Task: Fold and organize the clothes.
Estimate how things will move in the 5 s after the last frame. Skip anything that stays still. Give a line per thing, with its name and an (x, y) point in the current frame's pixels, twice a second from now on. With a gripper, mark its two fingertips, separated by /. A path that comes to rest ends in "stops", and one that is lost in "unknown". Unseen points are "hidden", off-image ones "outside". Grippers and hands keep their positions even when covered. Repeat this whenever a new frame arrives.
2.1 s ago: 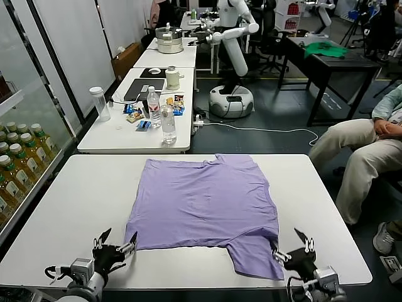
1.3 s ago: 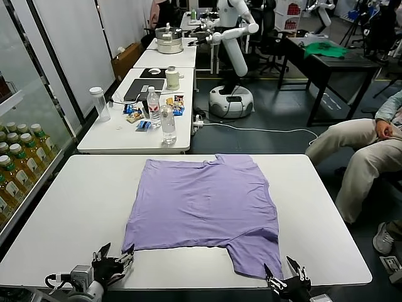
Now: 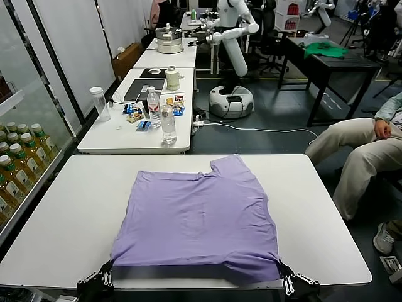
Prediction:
purple t-shirt: (200, 221) (200, 210) (200, 205) (200, 204) (200, 204) (200, 204) (198, 210) (195, 220) (193, 231) stops
robot's left gripper: (110, 260)/(112, 260) (115, 232)/(116, 232) (122, 216)/(123, 216) (113, 211)/(125, 212) (107, 225)/(132, 225) (115, 233)/(130, 233) (119, 232)/(120, 232) (103, 251)/(105, 251) (90, 236)/(105, 236) (95, 200)/(120, 202) (109, 187)/(131, 189)
robot's right gripper: (277, 249)/(275, 249) (271, 225)/(269, 225) (269, 221)/(266, 222) (277, 221)/(260, 225) (281, 234)/(257, 240) (267, 240)/(257, 242) (271, 238)/(269, 238) (272, 257)/(269, 258) (281, 223)/(262, 227) (260, 176)/(238, 179) (250, 167)/(230, 168)

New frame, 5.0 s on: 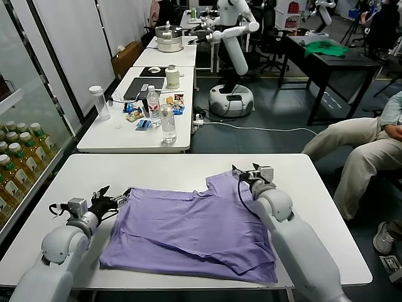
purple t-shirt: (193, 231) (193, 231) (193, 231) (193, 231) (193, 232) (191, 237) (190, 242) (191, 242) (191, 242) (191, 242) (171, 241)
robot's left gripper: (109, 187)/(130, 189) (114, 187)/(134, 190) (121, 188)/(136, 190) (129, 188)/(132, 188) (127, 191)/(128, 191) (123, 202)/(124, 202) (122, 212)/(123, 212) (112, 216)/(118, 217) (105, 221)/(125, 222) (105, 231)/(127, 229) (117, 234)/(124, 233)
robot's right gripper: (251, 166)/(231, 167) (247, 172)/(227, 174) (239, 174)/(229, 174) (235, 172)/(234, 172) (241, 174)/(239, 174) (251, 193)/(249, 194) (253, 209)/(251, 210) (264, 217)/(254, 218) (276, 218)/(251, 222) stops

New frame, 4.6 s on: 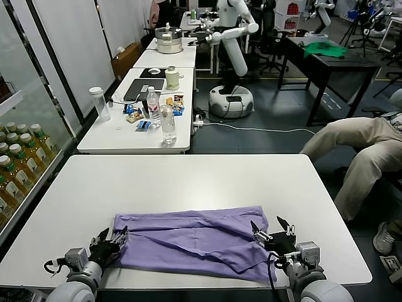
purple t-shirt: (191, 242) (164, 241) (138, 239) (134, 238) (154, 239) (158, 239) (158, 240) (158, 240) (158, 240) (121, 235) (75, 228)
robot's left gripper: (109, 233)/(127, 231) (118, 233)/(121, 233) (69, 222)/(71, 222) (76, 207)/(78, 207) (143, 210)/(145, 210) (171, 210)/(179, 210) (128, 214)/(152, 213) (103, 234)/(129, 231) (111, 237)/(127, 234) (112, 232)/(114, 232) (42, 203)/(44, 203)

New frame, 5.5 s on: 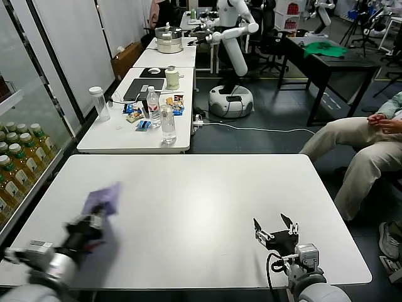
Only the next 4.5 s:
purple t-shirt: (97, 211) (118, 223) (139, 234) (153, 241) (158, 241) (175, 237) (202, 233) (219, 232) stops
robot's left gripper: (103, 203)/(104, 204) (170, 204)/(181, 206) (111, 185)/(141, 189) (88, 184)/(120, 188) (85, 185)/(118, 189) (85, 184)/(118, 188) (98, 190)/(129, 195) (106, 190)/(137, 196) (111, 184)/(141, 191) (120, 175)/(148, 183)
robot's right gripper: (280, 216)/(254, 221) (280, 214)/(253, 220) (249, 218)/(224, 224) (208, 237)/(185, 244) (193, 243)/(184, 245) (211, 228)/(209, 229) (252, 222)/(249, 223) (287, 218)/(267, 219) (311, 190)/(283, 194) (319, 182)/(291, 187)

